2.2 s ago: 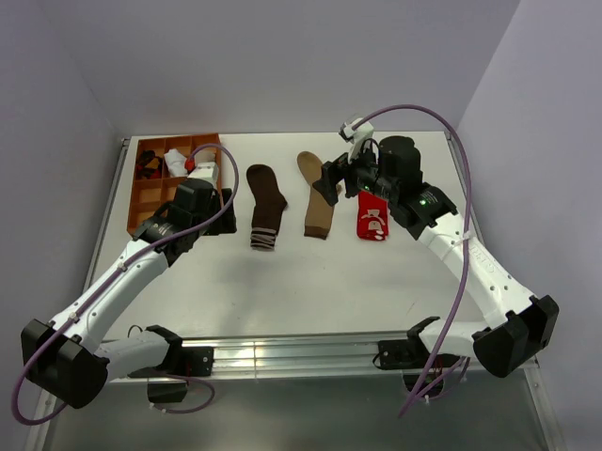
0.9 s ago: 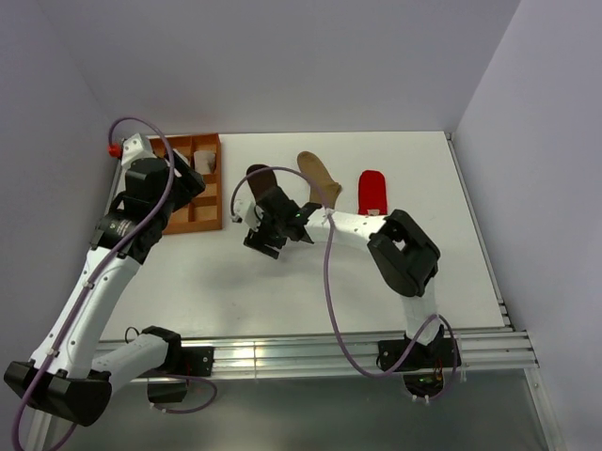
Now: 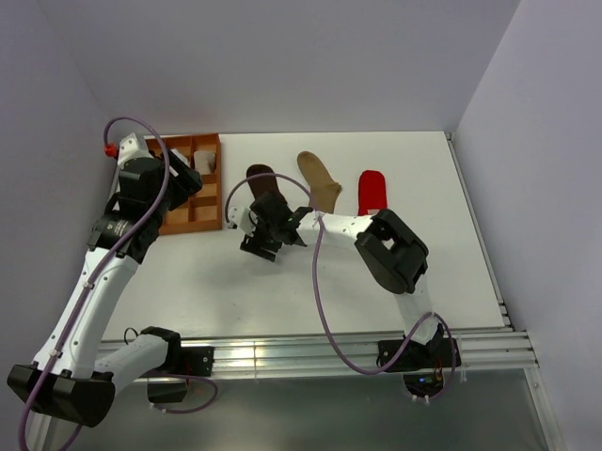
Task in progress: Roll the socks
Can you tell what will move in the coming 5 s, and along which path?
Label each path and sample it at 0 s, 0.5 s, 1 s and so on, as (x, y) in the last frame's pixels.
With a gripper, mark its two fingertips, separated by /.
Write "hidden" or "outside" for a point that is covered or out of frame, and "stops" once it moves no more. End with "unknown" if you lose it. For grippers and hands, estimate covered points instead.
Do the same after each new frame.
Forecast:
dark brown striped sock: (266, 206) (267, 205) (270, 216) (274, 226) (277, 231) (278, 231) (280, 231) (281, 231) (283, 234) (285, 242) (288, 246)
robot's left gripper: (176, 188)/(197, 173) (183, 195)/(203, 182) (196, 215)/(211, 204) (235, 235)/(245, 231) (269, 254)/(279, 255) (275, 262)/(285, 264) (276, 264)/(283, 264) (283, 260)/(283, 260) (280, 268)/(280, 268) (283, 280)/(283, 280) (289, 285)/(289, 285)
robot's right gripper: (260, 255)/(266, 234) (264, 247)/(266, 242) (274, 256)/(275, 255) (282, 272)/(282, 272) (287, 270)/(288, 270) (288, 270)/(289, 270) (288, 270)/(289, 270) (287, 269)/(291, 270) (306, 244)/(312, 241) (306, 266)/(309, 255) (302, 297)/(301, 285)

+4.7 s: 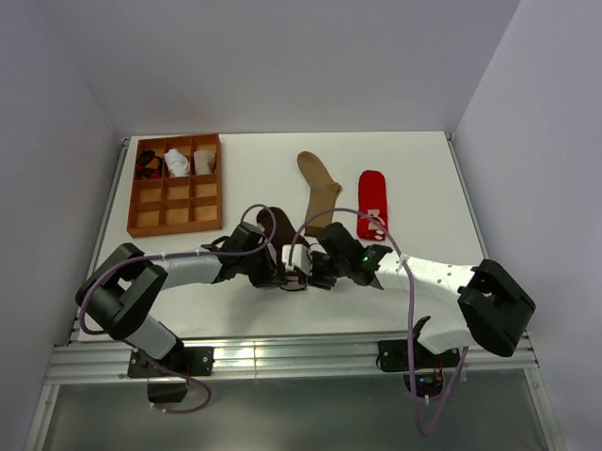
robot's left gripper: (286, 283)/(286, 283) (289, 285)/(289, 285) (288, 285)/(288, 285) (287, 286)/(287, 286) (279, 291)/(283, 288) (266, 288)/(273, 283) (262, 265)/(273, 262) (284, 266)/(295, 267) (290, 276)/(299, 277) (296, 277)/(296, 277) (298, 277)/(298, 277)
robot's right gripper: (306, 283)/(306, 271) (299, 297)/(297, 286) (300, 295)/(298, 286) (300, 292)/(299, 288) (294, 285)/(294, 283) (301, 282)/(301, 280) (304, 281)/(305, 280) (304, 280)/(305, 280) (305, 280)/(306, 280) (305, 279)/(308, 279) (312, 257)/(317, 252)

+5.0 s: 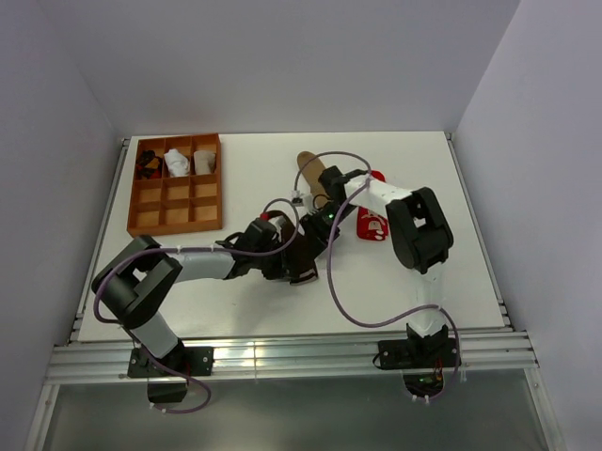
robot's left gripper: (298, 277)/(298, 277) (291, 283)/(291, 283) (287, 285)/(287, 285) (288, 285)/(288, 285) (288, 286)/(288, 286) (287, 287)/(289, 286) (282, 288)/(288, 284) (273, 283)/(281, 277) (269, 265)/(280, 261) (286, 265)/(297, 266) (292, 273)/(300, 274)
robot's right gripper: (310, 259)/(315, 254) (326, 254)/(330, 246) (309, 285)/(309, 266) (302, 296)/(298, 277) (297, 293)/(295, 283) (296, 287)/(295, 285) (299, 285)/(299, 283) (302, 280)/(302, 279) stops

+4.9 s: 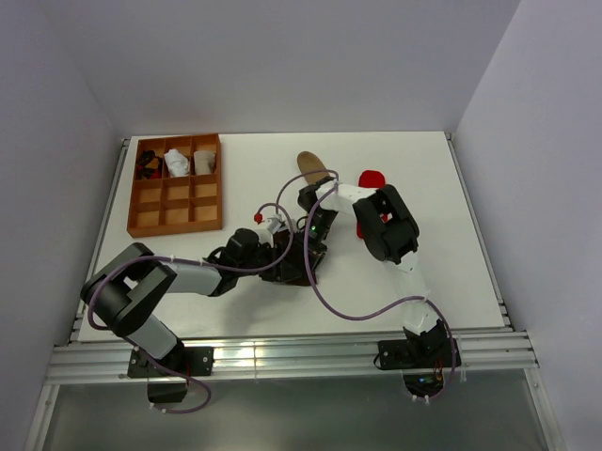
robot's left gripper: (292, 272)/(301, 273) (291, 276)/(296, 277) (299, 274)/(299, 274) (296, 279)/(296, 279) (296, 285)/(296, 285) (296, 284)/(296, 284) (296, 284)/(296, 284) (295, 283)/(295, 283) (287, 283)/(293, 279) (271, 274)/(281, 269) (268, 253)/(279, 251)
robot's right gripper: (305, 279)/(306, 279) (306, 279)/(307, 279) (309, 280)/(313, 279) (318, 258)/(326, 251) (325, 263)/(328, 252) (317, 290)/(316, 273) (313, 294)/(310, 278) (310, 290)/(309, 280) (308, 287)/(308, 284) (310, 287)/(310, 284) (310, 282)/(311, 281)

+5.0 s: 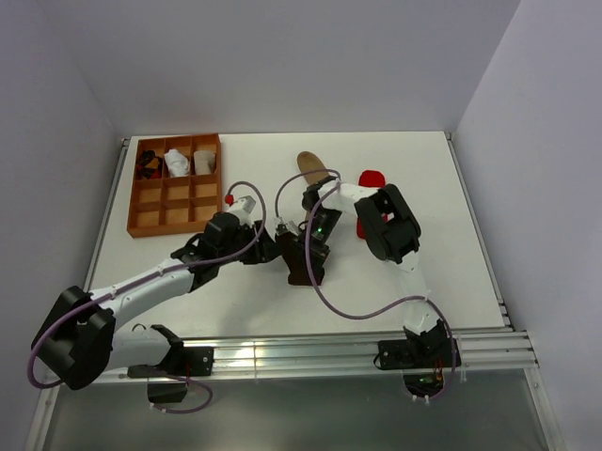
robot's left gripper: (272, 252)/(283, 251) (295, 267)/(306, 270) (300, 271)/(308, 273) (305, 272)/(307, 273) (308, 272)/(310, 273) (308, 273)/(310, 273) (309, 279)/(311, 278) (309, 286)/(310, 285) (308, 286)/(309, 285) (297, 279)/(301, 277) (288, 266)/(292, 264)
robot's right gripper: (310, 281)/(311, 280) (311, 280)/(312, 279) (313, 278)/(313, 278) (314, 278)/(316, 278) (314, 262)/(319, 259) (338, 249)/(343, 240) (328, 292)/(328, 269) (321, 300)/(318, 278) (318, 289)/(317, 284) (314, 287)/(313, 282) (313, 286)/(312, 280)

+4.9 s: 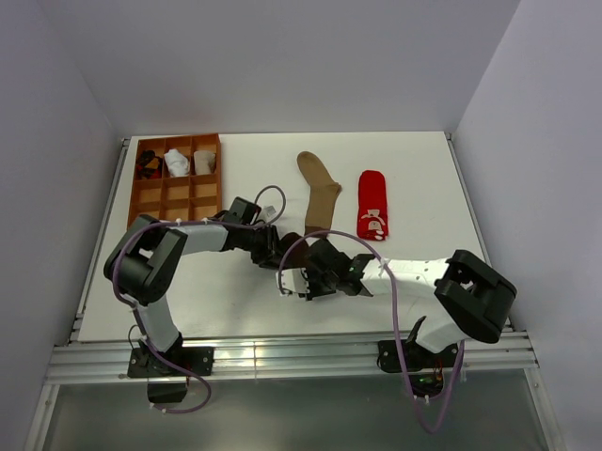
robot's left gripper: (287, 268)/(291, 265) (296, 251)/(300, 249) (303, 252)/(305, 251) (304, 250)/(308, 248) (299, 240)/(310, 236) (302, 237)/(313, 232) (298, 237)/(310, 232) (299, 236)/(312, 231) (300, 245)/(309, 243) (296, 246)/(307, 244) (277, 226)/(289, 224)
robot's right gripper: (313, 286)/(312, 281) (313, 285)/(312, 280) (312, 292)/(311, 287) (316, 285)/(316, 282) (311, 283)/(310, 281) (310, 282)/(310, 280) (309, 288)/(309, 285) (309, 287)/(309, 284) (324, 282)/(326, 279) (325, 280)/(327, 278) (321, 284)/(323, 282)

